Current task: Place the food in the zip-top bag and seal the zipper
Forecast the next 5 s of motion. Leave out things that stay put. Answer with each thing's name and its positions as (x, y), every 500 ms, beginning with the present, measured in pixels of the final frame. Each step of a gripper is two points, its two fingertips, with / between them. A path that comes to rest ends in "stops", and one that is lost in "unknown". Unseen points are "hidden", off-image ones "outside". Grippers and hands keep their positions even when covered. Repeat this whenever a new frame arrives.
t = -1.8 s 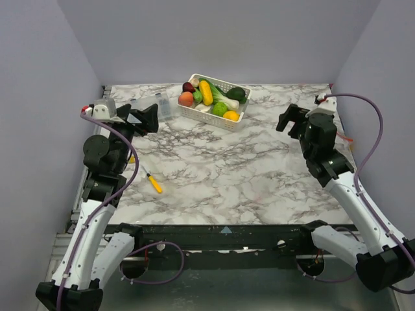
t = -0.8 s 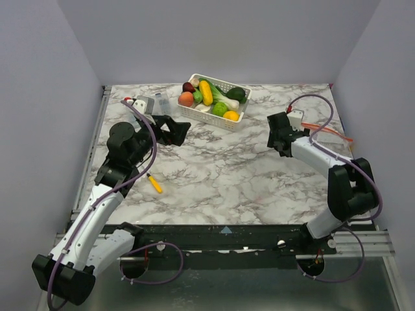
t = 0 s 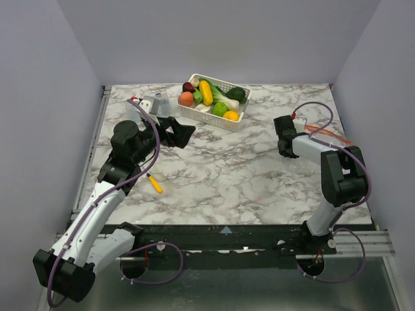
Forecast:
clear zip-top bag with orange zipper: (320, 150) (283, 148) (270, 166) (268, 174) (271, 174) (273, 175) (275, 175) (277, 164) (278, 157) stops
robot's left gripper: (175, 120)/(195, 126) (180, 121)/(199, 126) (179, 124)/(197, 126) (181, 125)/(198, 126) (181, 125)/(198, 126) (181, 125)/(198, 126) (181, 125)/(198, 126) (186, 125)/(202, 127) (202, 141)/(216, 143) (237, 152)/(248, 150) (252, 146)/(258, 146)
robot's right gripper: (290, 154)/(293, 154) (260, 155)/(260, 155) (241, 187)/(241, 187) (255, 166)/(271, 173) (258, 137)/(274, 150) (267, 148)/(279, 157) (272, 150)/(272, 150) (263, 142)/(263, 142) (262, 135)/(262, 135) (260, 142)/(260, 142) (260, 144)/(260, 144)

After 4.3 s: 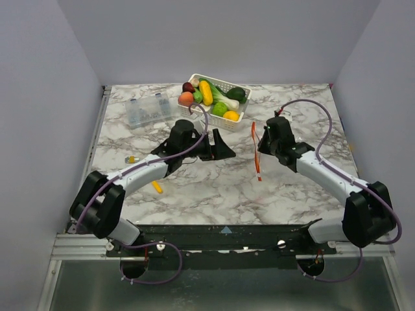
clear zip-top bag with orange zipper: (279, 154) (281, 155) (282, 157) (284, 158) (286, 159) (287, 160) (289, 159) (290, 158) stops
robot's left gripper: (223, 154)/(235, 153) (255, 145)/(261, 144) (249, 151)/(257, 150) (260, 152)/(261, 152) (261, 154)/(261, 154) (266, 152)/(266, 152) (260, 153)/(260, 153) (267, 152)/(267, 152) (271, 152)/(271, 152) (272, 154)/(272, 154) (274, 150)/(274, 150)
robot's right gripper: (260, 144)/(260, 144) (260, 143)/(260, 143) (260, 144)/(260, 144) (261, 146)/(261, 146) (272, 153)/(277, 154) (284, 155)/(284, 155) (303, 151)/(303, 151) (287, 148)/(297, 150) (279, 148)/(290, 150) (273, 148)/(284, 150) (286, 146)/(286, 146)

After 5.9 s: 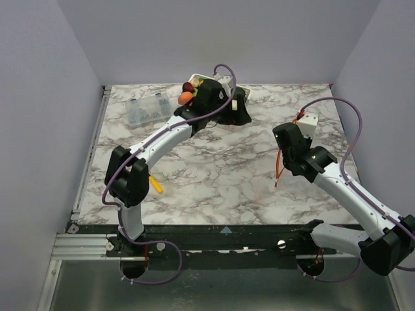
clear zip-top bag with orange zipper: (298, 157) (297, 156) (295, 155) (294, 155) (293, 155) (292, 155) (291, 156) (290, 158) (286, 162) (284, 162) (281, 159)
orange-red peach: (185, 99) hidden hidden hidden (187, 100) (188, 100) (189, 101) (197, 105) (253, 159) (266, 161) (263, 150)
dark red fruit: (189, 87) hidden hidden hidden hidden hidden hidden hidden (186, 104) stops
robot's left gripper: (235, 118)/(251, 120) (198, 83)/(216, 81) (188, 87)/(203, 82) (176, 94)/(191, 88) (179, 99)/(193, 91) (180, 104)/(191, 97) (179, 105)/(189, 99) (188, 110)/(198, 105) (245, 161)/(254, 160) (257, 163)/(267, 161) (254, 152)/(266, 151)
robot's right gripper: (296, 147)/(296, 147) (294, 145)/(294, 145) (291, 143)/(291, 143) (288, 143)/(288, 143) (287, 144)/(287, 144) (285, 144)/(285, 144) (284, 144)/(284, 144) (281, 147)/(281, 147) (277, 151)/(277, 151) (274, 153)/(274, 153) (273, 150)/(273, 150)

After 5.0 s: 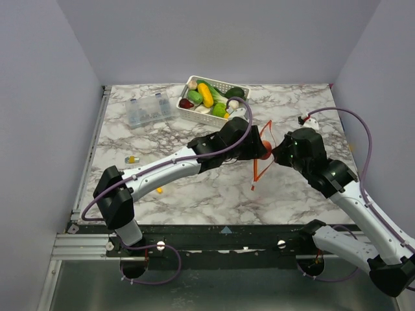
clear zip-top bag with orange zipper: (281, 159) (285, 161) (289, 158) (290, 157) (289, 156) (288, 155) (287, 155) (287, 156) (286, 160) stops
orange-red peach: (263, 150) (269, 162) (287, 170) (294, 172) stops
small green cucumber: (195, 97) (195, 97) (195, 97) hidden (195, 97) (195, 97) (196, 98) (196, 100) (205, 111) (254, 173) (267, 168)
garlic bulb: (192, 85) (192, 85) (192, 85) hidden hidden hidden hidden hidden hidden (190, 94) (190, 94)
robot's left gripper: (254, 152)/(266, 151) (258, 161)/(273, 162) (249, 153)/(270, 156) (209, 127)/(228, 122) (195, 93)/(212, 83) (187, 98)/(196, 86) (195, 103)/(199, 94) (195, 103)/(199, 97) (204, 118)/(210, 112) (245, 179)/(253, 181) (260, 172)/(268, 173)
robot's right gripper: (273, 150)/(273, 150) (275, 145)/(275, 145) (281, 145)/(281, 145) (290, 144)/(290, 144) (288, 145)/(288, 145) (287, 143)/(287, 143) (286, 144)/(286, 144) (286, 145)/(286, 145) (286, 150)/(286, 150) stops

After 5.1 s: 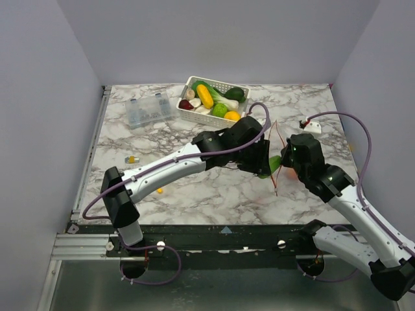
small green cucumber: (270, 167) (273, 160) (283, 172) (282, 172) (282, 172) (283, 171) (284, 171) (283, 170) (278, 169) stops
yellow squash: (205, 96) (205, 96) (205, 96) (205, 96) (205, 96) (205, 96) (205, 96) hidden hidden (194, 113) (196, 113)
white plastic basket: (213, 104) (213, 104) (213, 104) (213, 104) (213, 104) (213, 104) (212, 106) (207, 113) (204, 117) stops
dark green avocado: (235, 93) (235, 93) (235, 93) (235, 93) (235, 93) (235, 93) (232, 95) (226, 99) (220, 102) stops
round light green fruit: (220, 111) (220, 111) (220, 111) (220, 111) (220, 111) (220, 111) (219, 113) (215, 119) (211, 123) stops
yellow-orange citrus: (232, 117) (232, 117) (232, 117) (232, 117) (232, 117) (232, 117) (232, 119) (230, 123) (226, 126) stops
green and white leafy vegetable: (218, 97) (218, 97) (218, 97) (218, 97) (218, 97) (218, 97) (215, 99) (208, 105) (202, 110) stops
dark red fruit: (186, 104) (186, 104) (186, 104) (186, 104) hidden hidden hidden hidden (177, 126) stops
white mushroom: (203, 110) (203, 110) (203, 110) (203, 110) (203, 110) (203, 110) hidden hidden (195, 126) stops
robot's left gripper: (262, 171)/(270, 173) (261, 161)/(278, 162) (234, 159)/(253, 159) (194, 130)/(212, 124) (197, 88)/(215, 84) (202, 105)/(216, 100) (204, 112)/(219, 107) (199, 123)/(214, 118) (188, 121)/(205, 117) (184, 109)/(199, 102) (186, 113)/(194, 107)

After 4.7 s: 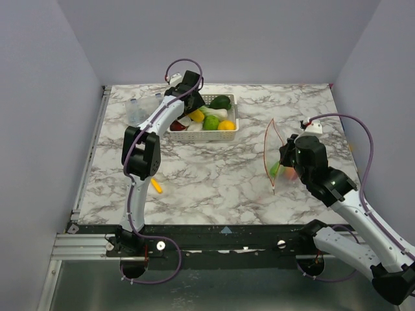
clear zip-top bag with orange zipper: (283, 159) (283, 159) (283, 159) (281, 159) (277, 159) (274, 159) stops
orange-red peach: (291, 173) (290, 173) (290, 173) (288, 172) (284, 171) (283, 173) (283, 177) stops
yellow squash: (195, 113) (197, 113) (216, 110) (236, 126) (254, 155) (263, 160) (268, 159) stops
robot's left gripper: (182, 114)/(196, 105) (189, 112)/(195, 107) (200, 99)/(207, 95) (252, 145)/(257, 147) (259, 158)/(264, 157) (258, 153)/(264, 148) (257, 138)/(273, 131) (237, 140)/(253, 138) (182, 125)/(201, 120) (166, 119)/(184, 116) (168, 122)/(182, 120)
robot's right gripper: (282, 148)/(282, 148) (281, 148)/(281, 148) (281, 148)/(281, 148) (278, 148)/(278, 148) (274, 145)/(274, 145) stops

